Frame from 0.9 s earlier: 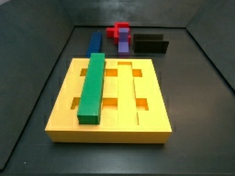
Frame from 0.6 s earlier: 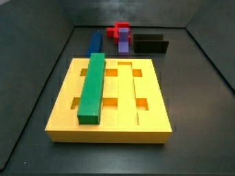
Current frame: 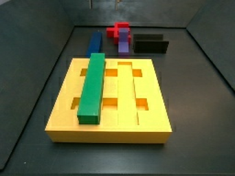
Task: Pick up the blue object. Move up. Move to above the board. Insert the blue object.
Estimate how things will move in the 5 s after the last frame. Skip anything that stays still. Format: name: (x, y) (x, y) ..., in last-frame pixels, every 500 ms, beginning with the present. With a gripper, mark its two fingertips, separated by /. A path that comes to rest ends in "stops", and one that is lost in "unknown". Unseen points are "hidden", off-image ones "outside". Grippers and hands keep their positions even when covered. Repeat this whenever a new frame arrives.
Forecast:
robot gripper: (91, 9)/(116, 10) (85, 25)/(110, 26) (85, 34)/(110, 35) (85, 37)/(109, 38) (85, 40)/(109, 42) (85, 43)/(108, 45) (85, 41)/(109, 43) (85, 45)/(107, 46) (88, 45)/(104, 46) (90, 46)/(102, 47) (90, 45)/(101, 47)

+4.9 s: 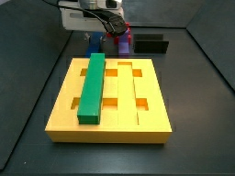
long blue bar: (94, 46) (94, 46) (91, 26) (87, 6) hidden hidden hidden hidden (134, 28) (134, 56) (133, 68)
robot gripper: (90, 46)/(101, 47) (90, 45)/(101, 46) (86, 25)/(100, 26) (83, 4)/(98, 6) outside outside outside outside (115, 17)/(144, 17) (117, 47)/(142, 47) (117, 58)/(140, 59)

